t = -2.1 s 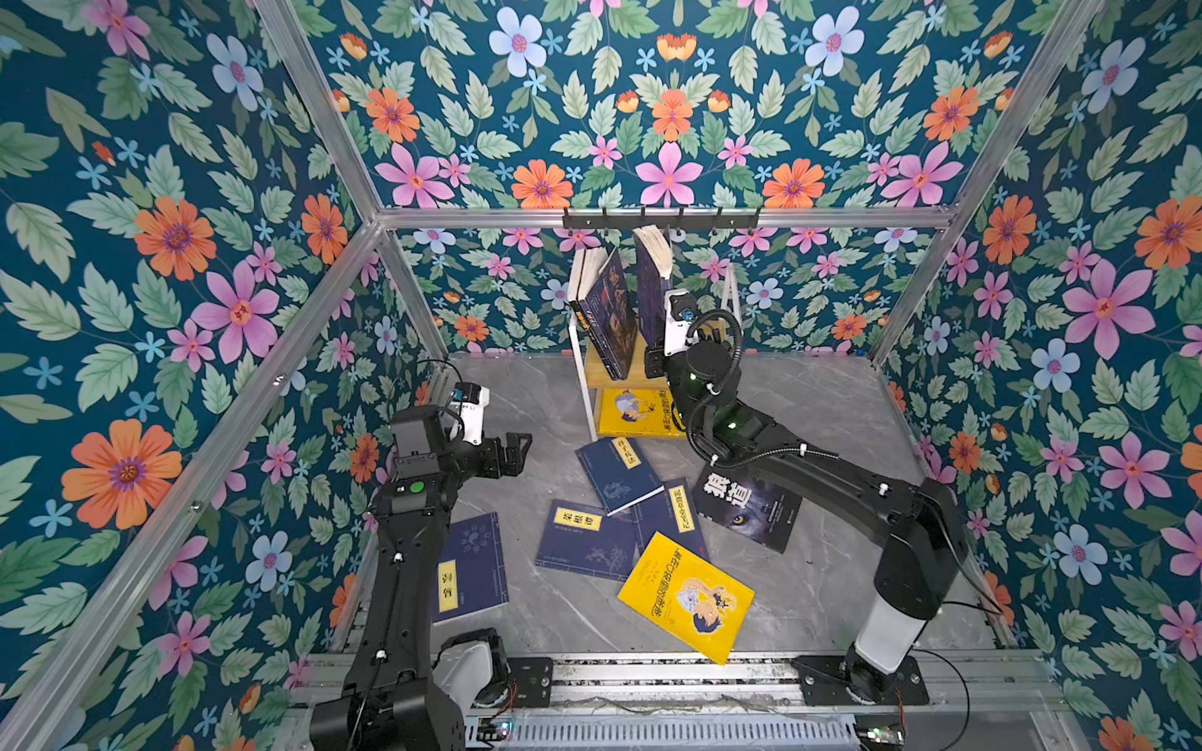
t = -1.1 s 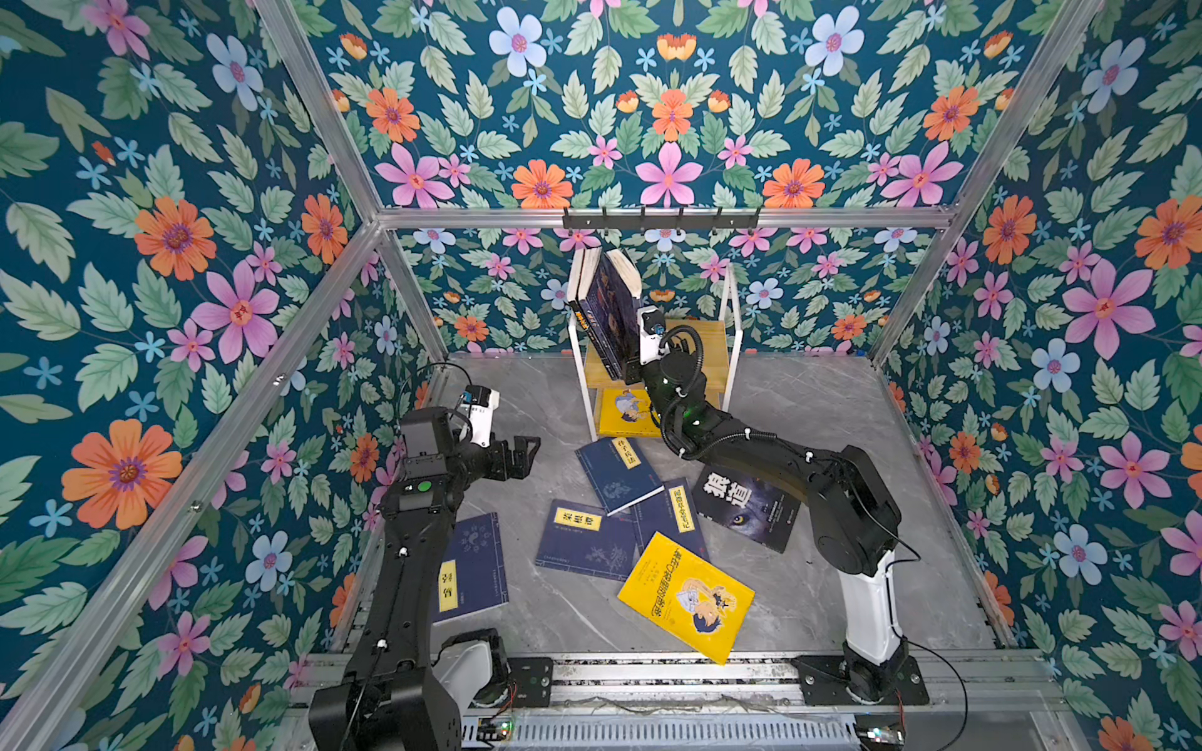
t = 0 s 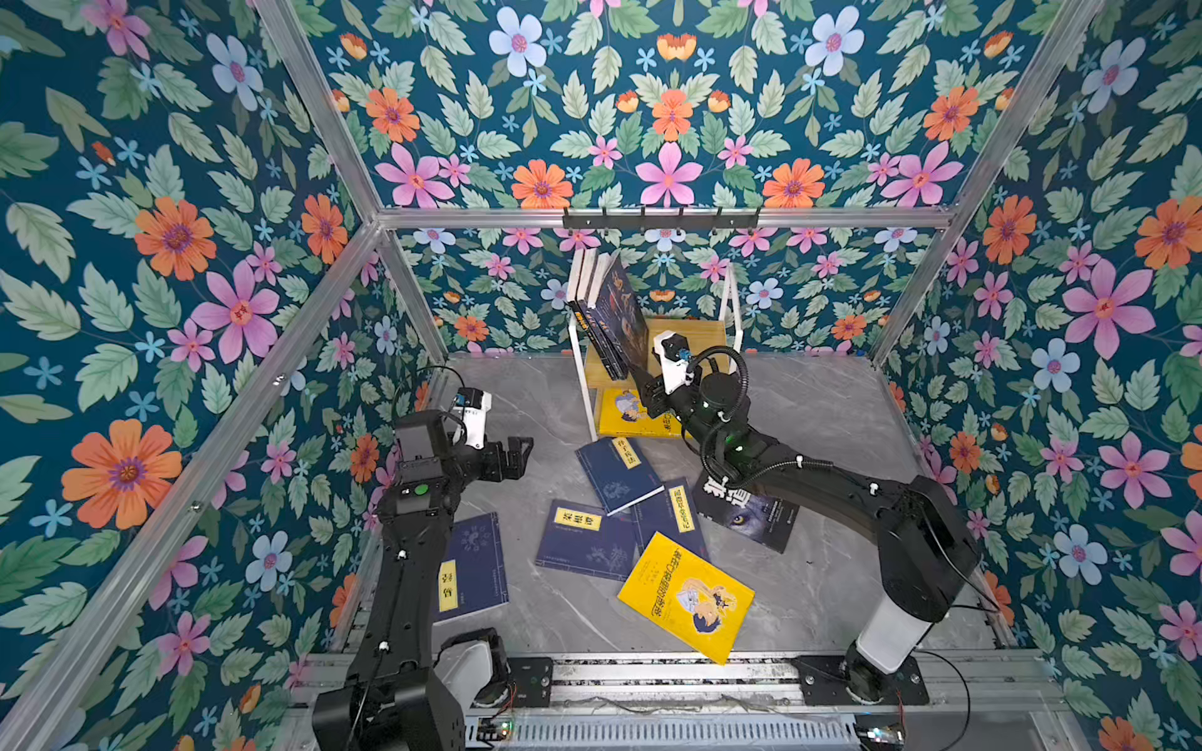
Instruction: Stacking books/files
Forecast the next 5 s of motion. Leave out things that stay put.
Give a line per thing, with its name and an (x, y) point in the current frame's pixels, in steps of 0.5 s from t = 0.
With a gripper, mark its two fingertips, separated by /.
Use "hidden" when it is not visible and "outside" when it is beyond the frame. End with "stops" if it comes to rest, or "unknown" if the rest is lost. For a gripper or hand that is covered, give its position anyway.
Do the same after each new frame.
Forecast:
robot's left gripper: (487, 437)/(532, 442) (484, 437)/(529, 440) (483, 437)/(528, 440) (481, 437)/(527, 440) (482, 438)/(527, 441) (485, 440)/(528, 439) (501, 442)/(537, 434) (514, 445)/(541, 427) (538, 451)/(556, 428) (561, 448)/(573, 435) (579, 451)/(587, 443)
robot's right gripper: (631, 362)/(652, 350) (657, 349)/(661, 347) (650, 350)/(651, 350) (637, 346)/(638, 345) (634, 344)/(635, 344) (651, 331)/(655, 330) (687, 368)/(703, 365) (668, 451)/(689, 454) (646, 475)/(663, 486) (626, 497)/(637, 512) (630, 489)/(637, 504)

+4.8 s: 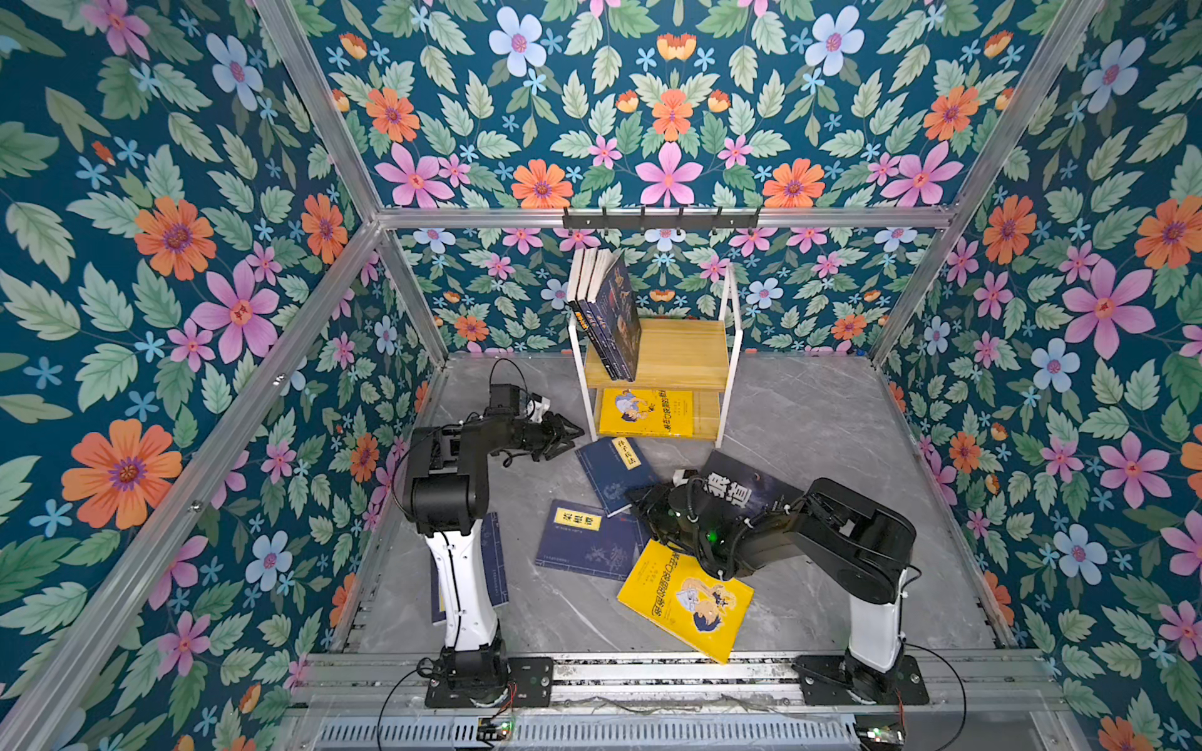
blue book with yellow label: (620, 471) (633, 473) (646, 475) (670, 460) (676, 450) (660, 446) (642, 452) (625, 449) (605, 445) stops
robot's left gripper: (572, 447)/(582, 436) (586, 460)/(593, 452) (571, 467)/(590, 451) (557, 449)/(586, 435) (568, 444)/(592, 443) (586, 443)/(603, 449) (614, 448)/(621, 451) (611, 448)/(612, 449) (584, 442)/(586, 442) stops
robot's right gripper: (628, 493)/(636, 508) (637, 480)/(643, 495) (651, 483)/(652, 485) (676, 471)/(677, 472) (695, 475)/(696, 476) (683, 469)/(683, 470) (668, 471)/(668, 471) (672, 478)/(673, 479) (699, 490)/(714, 484) (720, 482)/(740, 469) (666, 489)/(682, 463)

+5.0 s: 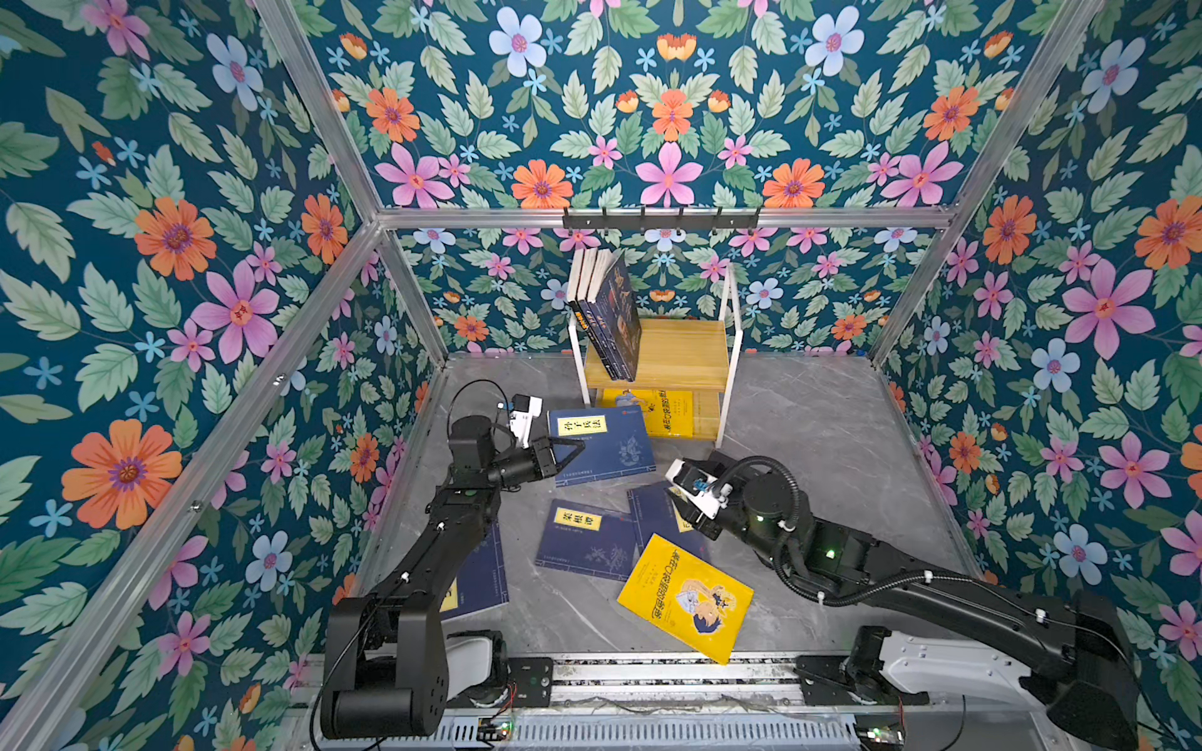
blue book with yellow label: (601, 443) (610, 447) (612, 449) (632, 456) (644, 435) (653, 421) stops
robot's left gripper: (581, 444)/(583, 443) (591, 446)/(593, 445) (592, 448)/(593, 447) (565, 435)/(585, 432) (517, 432)/(557, 437) (494, 449)/(538, 453) stops
robot's right gripper: (666, 489)/(682, 463) (624, 483)/(636, 452) (621, 459)/(622, 457) (641, 462)/(642, 458) (657, 438)/(658, 435) (659, 422)/(660, 419) (657, 414)/(657, 411) (653, 439)/(656, 419) (648, 451)/(655, 424) (645, 455)/(652, 429) (651, 432)/(657, 418)

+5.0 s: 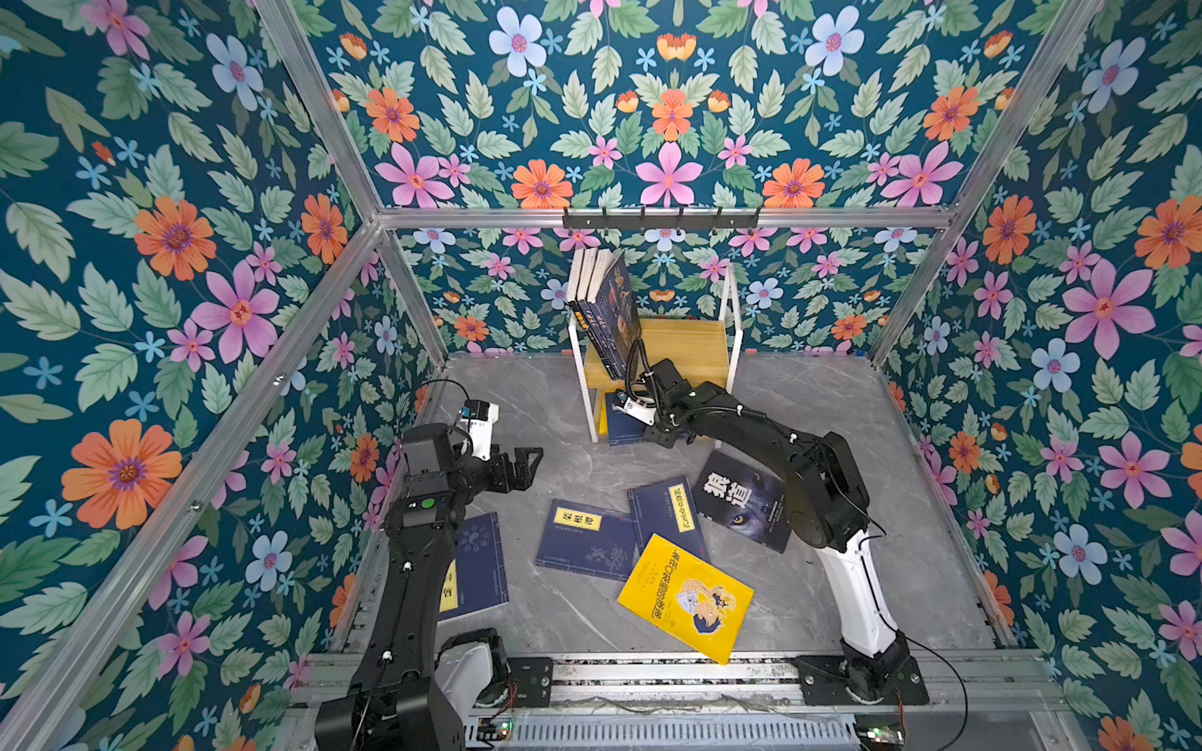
robot's right gripper: (651, 432)/(657, 418) (632, 444)/(641, 420) (630, 435)/(635, 420) (633, 430)/(638, 415) (656, 447)/(662, 428) (669, 441)/(673, 428) (676, 435)/(678, 427) (681, 433)/(682, 428) (685, 432)/(686, 428) (686, 429)/(688, 423) (686, 449)/(698, 429)

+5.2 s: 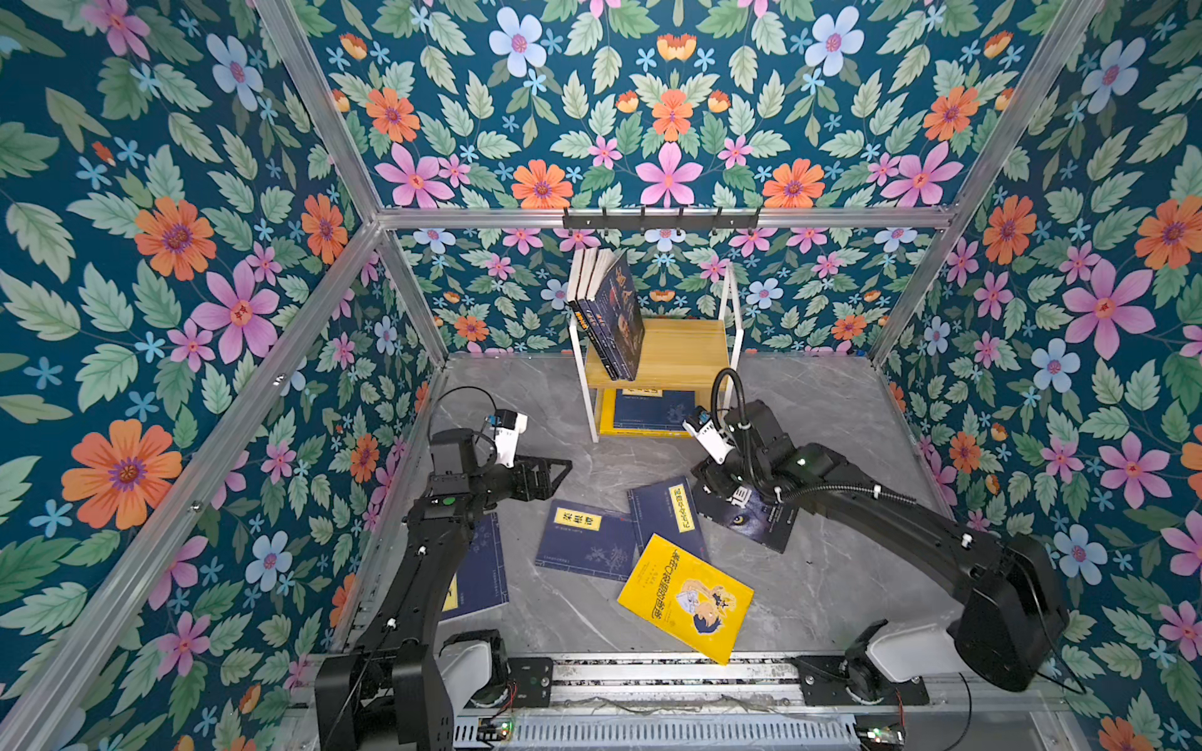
yellow cartoon-cover book: (686, 597) (686, 597) (686, 597) (686, 597) (674, 593) (663, 580) (652, 566) (646, 561) (639, 555) (633, 558) (630, 558)
robot's left gripper: (536, 460)/(570, 464) (580, 484)/(608, 486) (614, 508)/(638, 516) (629, 532)/(644, 538) (628, 542)/(642, 546) (623, 536)/(637, 540) (611, 522)/(630, 526) (590, 461)/(621, 486) (599, 484)/(618, 515) (593, 503)/(614, 520) (601, 514)/(621, 519)
robot's right gripper: (693, 472)/(712, 452) (699, 526)/(724, 518) (729, 575)/(762, 585) (727, 601)/(755, 620) (709, 577)/(729, 594) (699, 551)/(711, 561) (698, 545)/(698, 545) (685, 521)/(685, 521) (652, 489)/(653, 488) (659, 510)/(667, 508) (671, 549)/(688, 560)

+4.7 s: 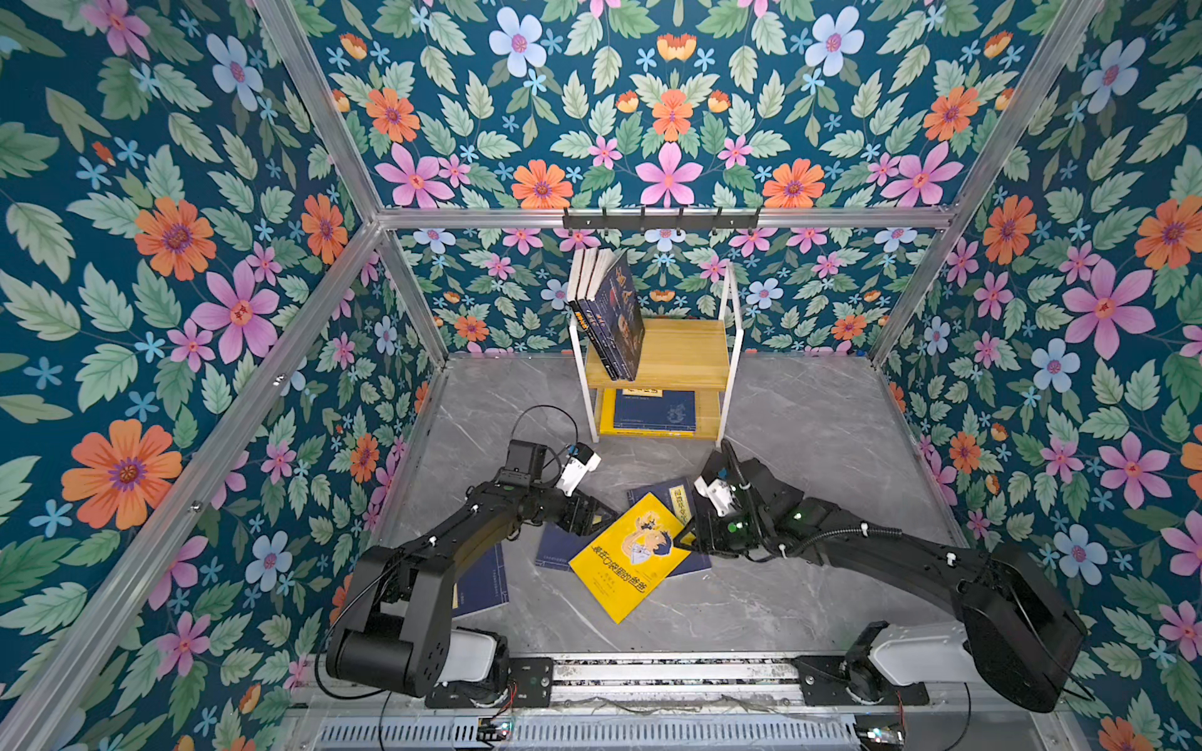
yellow cartoon-cover book: (631, 558) (629, 558) (616, 558) (605, 529) (601, 456) (617, 417) (627, 424) (635, 442) (642, 460) (640, 476) (636, 481)
robot's left gripper: (596, 505)/(617, 517) (601, 515)/(621, 520) (607, 523)/(620, 524) (600, 492)/(604, 492) (596, 420)/(600, 423) (607, 375)/(609, 378) (605, 356)/(606, 359) (584, 344)/(593, 357) (558, 354)/(587, 387) (579, 392)/(600, 440) (586, 392)/(605, 444)
robot's right gripper: (673, 544)/(689, 546) (665, 548)/(680, 561) (644, 528)/(658, 539) (641, 502)/(656, 512) (654, 479)/(670, 475) (657, 453)/(671, 435) (638, 418)/(645, 402) (660, 416)/(661, 413) (664, 465)/(664, 462) (656, 476)/(656, 474) (655, 477)/(654, 474)

